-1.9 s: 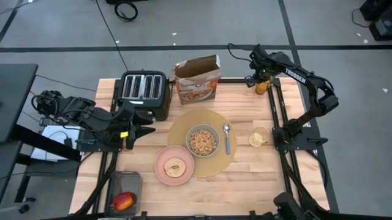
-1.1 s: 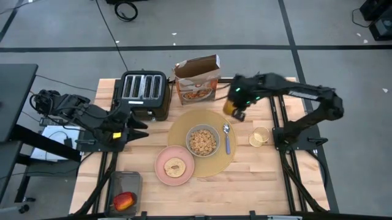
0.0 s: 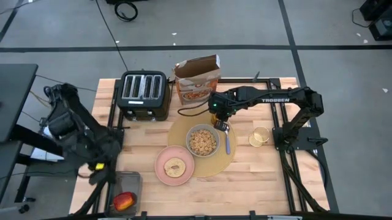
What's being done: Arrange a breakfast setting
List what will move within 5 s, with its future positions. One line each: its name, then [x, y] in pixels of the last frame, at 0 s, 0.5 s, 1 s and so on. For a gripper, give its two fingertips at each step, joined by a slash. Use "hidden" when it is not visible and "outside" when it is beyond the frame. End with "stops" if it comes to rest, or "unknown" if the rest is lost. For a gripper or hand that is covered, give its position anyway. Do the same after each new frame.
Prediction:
robot's left gripper: [116, 177]/[116, 183] [106, 180]/[110, 191] [100, 187]/[105, 200] [113, 190]/[119, 203] [113, 201]/[118, 214] [112, 197]/[116, 210] [119, 194]/[124, 205] [122, 193]/[126, 204] [118, 196]/[125, 212] [114, 195]/[119, 212] [118, 191]/[123, 204]
robot's right gripper: [218, 117]/[218, 115] [212, 111]/[214, 104] [206, 107]/[209, 99] [206, 112]/[209, 103] [209, 117]/[213, 105] stops

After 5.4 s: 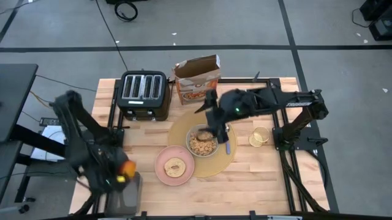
red and yellow apple: [125, 170] [133, 130] [143, 98] [154, 96] [156, 95] [156, 97] [153, 97] [146, 94] [139, 91] [140, 94] [141, 97]
robot's left gripper: [119, 171]/[128, 182] [137, 112]/[137, 110] [151, 102]/[152, 97] [162, 101]/[163, 95] [163, 101]/[165, 98] [163, 102]/[165, 103] [161, 101]/[163, 102] [158, 100]/[159, 102] [149, 96]/[147, 99] [145, 95]/[145, 100] [147, 99]/[148, 105]
robot's right gripper: [198, 130]/[195, 114] [172, 135]/[175, 117] [156, 119]/[162, 106] [160, 106]/[163, 101] [164, 100]/[164, 99] [171, 101]/[171, 100] [177, 102]/[177, 101] [173, 113]/[173, 112] [176, 132]/[175, 131] [175, 169]/[174, 169] [234, 187]/[234, 187]

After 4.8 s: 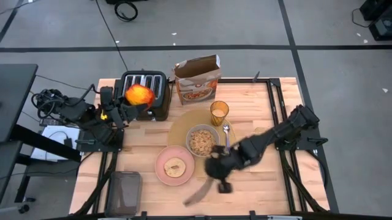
red and yellow apple: [140, 97] [147, 103] [159, 115] [158, 115] [158, 114] [160, 114] [169, 110] [173, 94] [172, 79] [179, 81] [180, 80]
robot's left gripper: [147, 99]/[147, 105] [155, 108]/[157, 111] [164, 120]/[164, 125] [163, 120]/[163, 125] [163, 119]/[164, 124] [163, 119]/[164, 124] [171, 122]/[172, 122] [180, 101]/[178, 98] [181, 87]/[177, 85] [187, 86]/[183, 85] [188, 83]/[185, 81]
robot's right gripper: [210, 176]/[209, 176] [237, 185]/[237, 184] [236, 183]/[236, 182] [237, 187]/[235, 181] [237, 191]/[233, 182] [245, 181]/[241, 173] [218, 164]/[215, 156] [184, 117]/[190, 98] [171, 93]/[182, 69] [167, 90]/[175, 67] [169, 85]/[178, 66]

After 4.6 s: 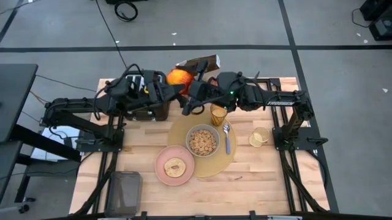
red and yellow apple: [181, 81] [180, 80] [180, 79] [178, 86] [178, 90] [181, 94] [177, 105] [174, 112] [174, 114] [177, 118] [177, 117]
robot's left gripper: [189, 86]/[185, 85] [188, 83]/[185, 82] [188, 83]/[187, 82] [187, 84]/[186, 87] [179, 88]/[179, 93] [162, 89]/[165, 95] [145, 92]/[152, 98] [145, 102]/[156, 111] [153, 105]/[164, 115] [152, 105]/[164, 114] [156, 105]/[168, 114]
robot's right gripper: [168, 90]/[175, 67] [169, 86]/[177, 67] [170, 88]/[177, 69] [169, 91]/[176, 72] [170, 97]/[176, 78] [173, 103]/[178, 84] [168, 110]/[173, 95] [164, 121]/[169, 106] [166, 123]/[170, 108] [172, 126]/[176, 111] [170, 124]/[173, 109]

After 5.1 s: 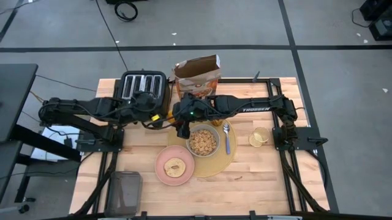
red and yellow apple: [176, 117] [176, 115] [178, 117] [179, 118] hidden hidden hidden hidden hidden [167, 117] [170, 120]
robot's left gripper: [157, 105]/[169, 114] [158, 106]/[170, 115] [143, 105]/[154, 114] [142, 106]/[153, 116] [141, 106]/[152, 117] [140, 106]/[151, 117] [140, 106]/[151, 117] [140, 106]/[151, 117] [140, 106]/[151, 117] [138, 109]/[144, 124] [160, 110]/[163, 130]
robot's right gripper: [170, 124]/[174, 109] [168, 124]/[171, 109] [169, 122]/[175, 109] [168, 126]/[178, 116] [167, 125]/[177, 117] [170, 120]/[180, 113] [172, 122]/[182, 115] [171, 125]/[181, 116] [169, 123]/[177, 115] [163, 124]/[169, 111] [168, 127]/[168, 110]

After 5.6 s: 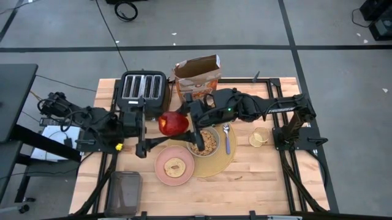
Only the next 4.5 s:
red and yellow apple: [173, 123] [171, 118] [171, 115] [171, 113] [173, 110] [174, 108] [184, 110] [189, 114] stops
robot's left gripper: [170, 114]/[171, 137] [163, 109]/[160, 135] [175, 103]/[175, 128] [175, 102]/[176, 123] [164, 97]/[166, 117] [171, 101]/[178, 113] [185, 103]/[193, 112] [189, 107]/[198, 115] [185, 108]/[195, 114] [185, 109]/[195, 115]
robot's right gripper: [168, 134]/[166, 117] [166, 130]/[162, 112] [164, 126]/[163, 108] [164, 127]/[163, 107] [175, 134]/[175, 114] [195, 126]/[198, 106] [196, 122]/[200, 103] [198, 125]/[202, 107] stops

